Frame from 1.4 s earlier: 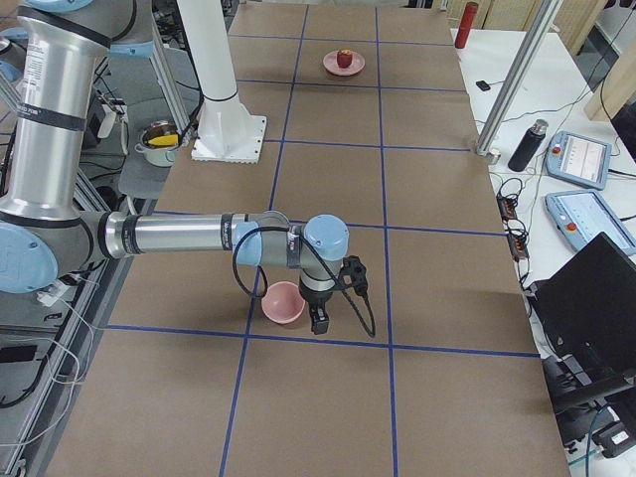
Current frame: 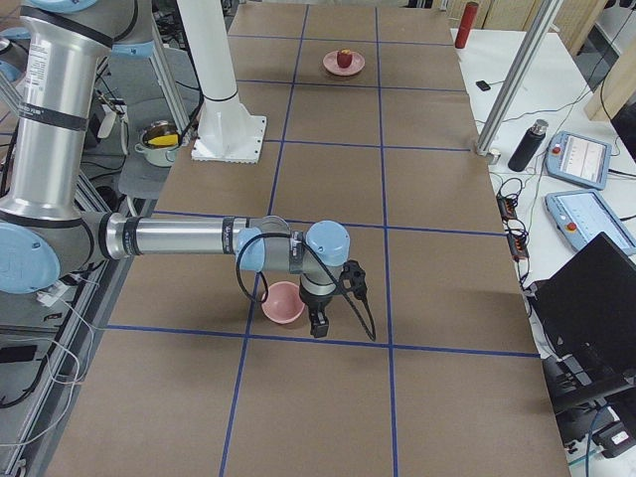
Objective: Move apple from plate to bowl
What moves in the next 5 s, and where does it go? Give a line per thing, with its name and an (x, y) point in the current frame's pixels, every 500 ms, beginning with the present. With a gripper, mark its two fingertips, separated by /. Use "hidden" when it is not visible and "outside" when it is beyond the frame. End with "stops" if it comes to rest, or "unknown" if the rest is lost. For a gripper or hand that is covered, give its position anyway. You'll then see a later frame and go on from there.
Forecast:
pink bowl: (283, 302) (283, 302) (283, 302) (283, 302) (285, 300) (295, 275) (314, 226) (334, 177) (343, 154) (346, 143) (350, 135)
robot's right gripper: (306, 299)/(314, 332) (306, 317)/(314, 348) (292, 314)/(300, 343) (287, 308)/(295, 336) (288, 315)/(291, 327) (295, 309)/(295, 310) (313, 262)/(313, 263) (334, 193)/(334, 194) (340, 152)/(340, 153) (346, 144)/(346, 144) (345, 144)/(345, 145)

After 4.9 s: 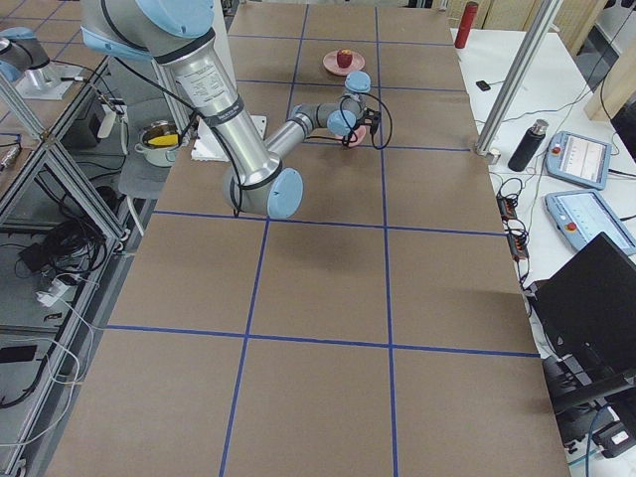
red apple: (344, 59) (344, 59) (344, 59) (344, 59) (344, 59) (344, 59) (344, 59) (344, 59) (344, 60) (346, 64) (350, 94)
robot's left gripper: outside/(346, 4) (351, 2)/(346, 8) (348, 13)/(344, 18) (346, 31)/(344, 39) (342, 43)/(342, 51) (342, 51)/(342, 60) (342, 54)/(342, 63) (341, 56)/(341, 65) (340, 54)/(339, 61) (342, 65)/(342, 74) (350, 93)/(352, 105)
robot's right gripper: (345, 144)/(345, 145) (347, 140)/(345, 148) (341, 132)/(336, 151) (338, 150)/(335, 169) (334, 168)/(333, 188) (330, 179)/(330, 199) (330, 180)/(329, 200) (330, 179)/(330, 200) (332, 184)/(331, 205) (332, 208)/(333, 231) (327, 241)/(332, 266)

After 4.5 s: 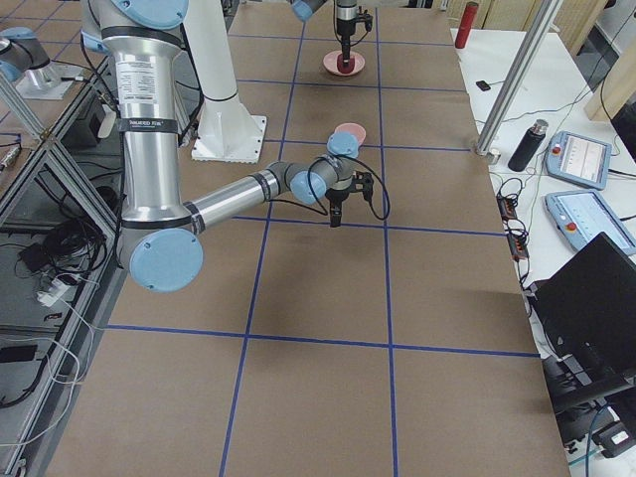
red apple: (346, 64) (350, 94) (355, 124) (350, 131) stops
robot's left gripper: (342, 66)/(342, 75) (350, 94)/(352, 105) (351, 119)/(353, 132) (348, 123)/(349, 136) (347, 120)/(348, 133) (335, 79)/(332, 90) (338, 52)/(333, 62) (351, 33)/(344, 41) (348, 27)/(342, 36) (349, 27)/(346, 35) (353, 18)/(348, 26)
robot's right gripper: (332, 208)/(333, 231) (327, 241)/(332, 266) (323, 247)/(328, 273) (322, 246)/(327, 273) (322, 247)/(327, 273) (322, 247)/(327, 274) (323, 251)/(327, 278) (322, 253)/(326, 281) (327, 252)/(331, 280) (332, 269)/(337, 299) (337, 280)/(343, 311)

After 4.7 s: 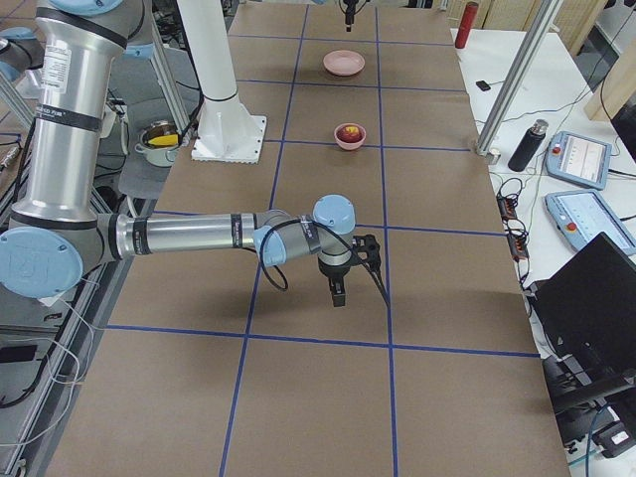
robot's left gripper: (350, 26)/(347, 34) (354, 14)/(349, 22) (350, 8)/(346, 16) (349, 6)/(347, 14) (355, 3)/(352, 11) stops
robot's right gripper: (333, 275)/(338, 305) (337, 281)/(343, 312) (337, 281)/(343, 312) (337, 284)/(343, 315) (348, 295)/(353, 326) (358, 300)/(364, 332) (358, 302)/(363, 335) (357, 306)/(363, 338) (356, 309)/(361, 342) (362, 309)/(368, 342) (364, 308)/(370, 340)

